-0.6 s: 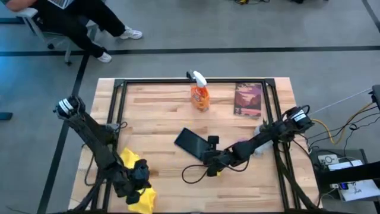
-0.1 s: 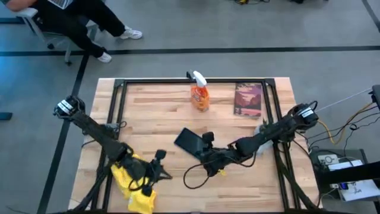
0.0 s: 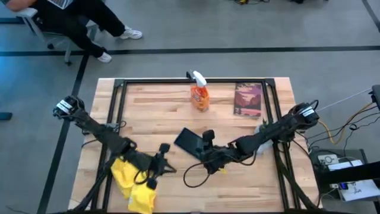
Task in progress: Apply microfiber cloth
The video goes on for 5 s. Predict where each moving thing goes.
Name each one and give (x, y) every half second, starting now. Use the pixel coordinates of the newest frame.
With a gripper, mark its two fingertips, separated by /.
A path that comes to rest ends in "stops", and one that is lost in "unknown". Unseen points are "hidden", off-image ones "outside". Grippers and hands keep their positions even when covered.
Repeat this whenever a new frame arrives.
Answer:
left gripper: (176, 170)/(176, 172) (180, 147)/(180, 149) (180, 126)/(180, 128) (168, 120)/(168, 122) (160, 119)/(160, 120) (156, 120)/(156, 121) (153, 121)/(153, 123) (150, 124)/(150, 125) (149, 123)/(149, 124) stops
right gripper: (196, 150)/(196, 152) (208, 140)/(208, 141) (219, 131)/(219, 132) (227, 128)/(227, 130) (233, 127)/(233, 128) (236, 128)/(236, 129) (240, 130)/(240, 132) (242, 128)/(242, 130) (241, 126)/(241, 128) (239, 124)/(239, 125) (238, 124)/(238, 125)

